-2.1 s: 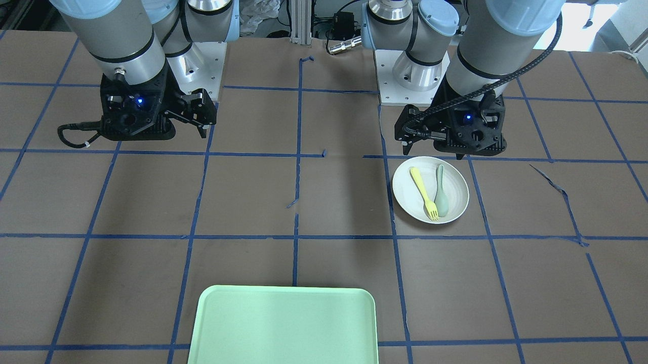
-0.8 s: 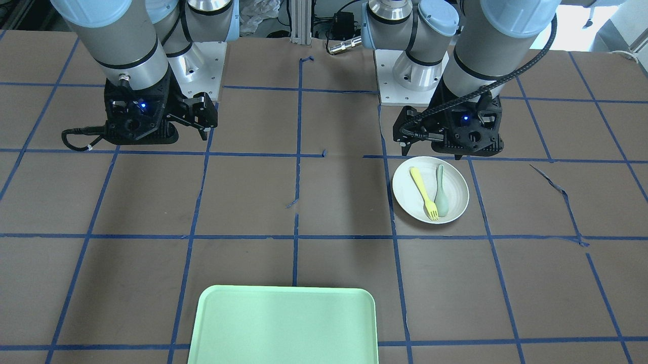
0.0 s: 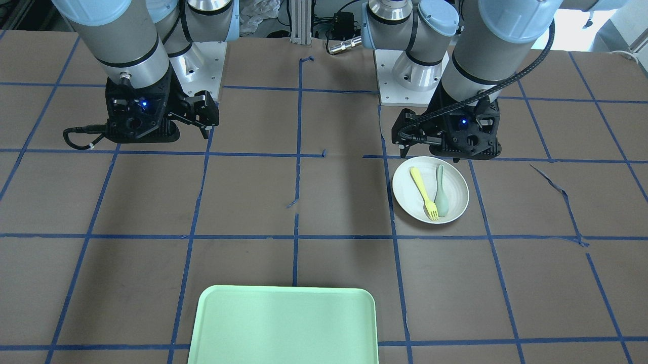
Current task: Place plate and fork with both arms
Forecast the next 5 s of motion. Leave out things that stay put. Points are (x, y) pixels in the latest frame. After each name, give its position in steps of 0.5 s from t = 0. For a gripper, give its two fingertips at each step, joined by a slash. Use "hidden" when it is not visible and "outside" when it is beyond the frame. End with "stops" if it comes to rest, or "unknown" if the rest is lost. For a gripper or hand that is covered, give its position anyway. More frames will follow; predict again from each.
robot's left gripper: (452, 159)/(404, 156) (451, 160)/(403, 156) (452, 161)/(404, 157) (454, 160)/(405, 156) (451, 162)/(404, 158) (487, 167)/(439, 168) (530, 172)/(490, 174) (514, 186)/(480, 184) (495, 189)/(465, 186) (481, 189)/(454, 185) (472, 191)/(454, 188)
robot's right gripper: (205, 136)/(154, 137) (206, 138)/(156, 139) (208, 141)/(158, 142) (209, 142)/(159, 144) (210, 145)/(161, 146) (210, 147)/(160, 149) (210, 148)/(161, 149) (212, 147)/(163, 149) stops

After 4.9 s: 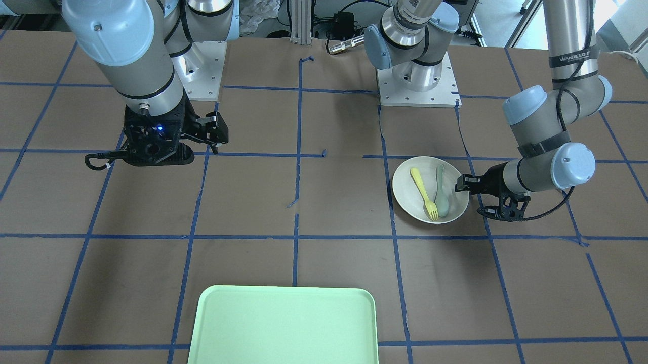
white round plate: (430, 190) (439, 196) (445, 205) (416, 238) (386, 271) (352, 307) (314, 343) (297, 353) (291, 350) (285, 347) (282, 346)
yellow plastic fork: (424, 193) (433, 200) (439, 209) (410, 242) (380, 276) (345, 312) (308, 349) (291, 359) (285, 356) (279, 354) (277, 353)
pale green plastic spoon: (441, 191) (451, 197) (457, 206) (428, 236) (399, 267) (365, 301) (327, 337) (311, 347) (305, 345) (300, 343) (298, 342)
robot's left gripper: (473, 190)/(454, 187) (466, 194)/(463, 193) (484, 200)/(483, 200) (474, 217)/(473, 216) (432, 251)/(431, 251) (398, 304)/(396, 304) (356, 339)/(355, 340) (338, 338)/(336, 338) (328, 333)/(326, 333) (353, 331)/(327, 336) (443, 291)/(406, 301)
robot's right gripper: (214, 150)/(166, 153) (214, 151)/(166, 153) (214, 151)/(166, 153) (214, 151)/(165, 153) (213, 151)/(164, 153) (213, 151)/(165, 153) (215, 151)/(166, 153) (218, 150)/(170, 152) (219, 149)/(172, 152) (219, 156)/(170, 159) (223, 204)/(175, 211)

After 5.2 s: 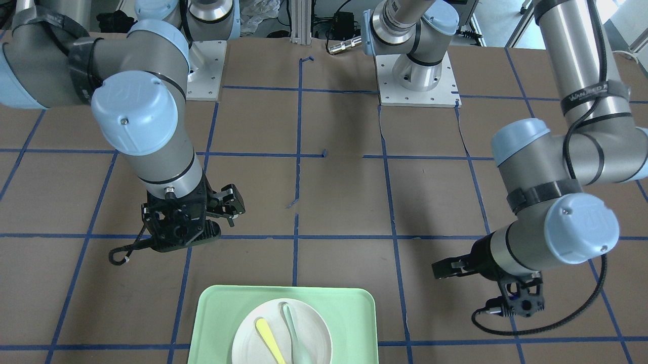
yellow plastic fork: (277, 353) (277, 353) (277, 353) (277, 353) (277, 353) (277, 353) (275, 353) (274, 353) (257, 353) (208, 353) (211, 352)
robot's left gripper: (475, 269)/(436, 275) (500, 246)/(461, 251) (497, 246)/(459, 251) (497, 246)/(459, 251) (499, 244)/(460, 250) (495, 241)/(457, 247) stops
robot's right gripper: (230, 222)/(182, 233) (262, 259)/(218, 277) (275, 291)/(234, 311) (278, 311)/(242, 331) (278, 337)/(254, 350) (281, 338)/(259, 351) (279, 340)/(262, 350) (275, 340)/(267, 344) (256, 327)/(247, 331) (208, 328)/(198, 330) (217, 333)/(208, 334)

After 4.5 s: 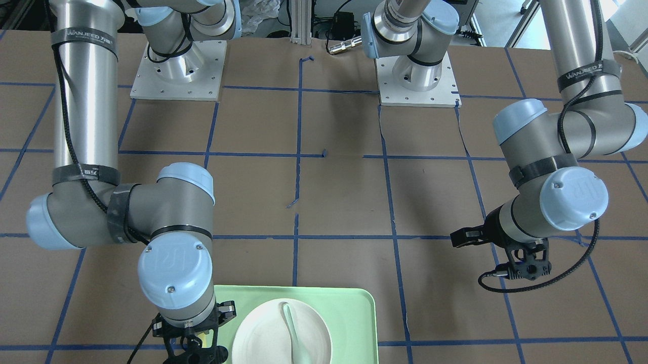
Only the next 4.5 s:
yellow plastic fork: (206, 353) (212, 352) (218, 352) stops
robot's left gripper: (497, 238)/(458, 243) (498, 238)/(459, 243) (498, 238)/(460, 244) (500, 238)/(461, 244) (501, 225)/(461, 231) (504, 208)/(463, 213) (511, 182)/(467, 187) (484, 170)/(438, 175) (466, 168)/(419, 171) (468, 167)/(420, 170)
robot's right gripper: (207, 328)/(197, 330) (218, 334)/(209, 334) (224, 342)/(214, 342) (231, 338)/(197, 339) (218, 291)/(171, 294) (180, 221)/(126, 220) (178, 156)/(123, 154) (192, 144)/(139, 142) stops

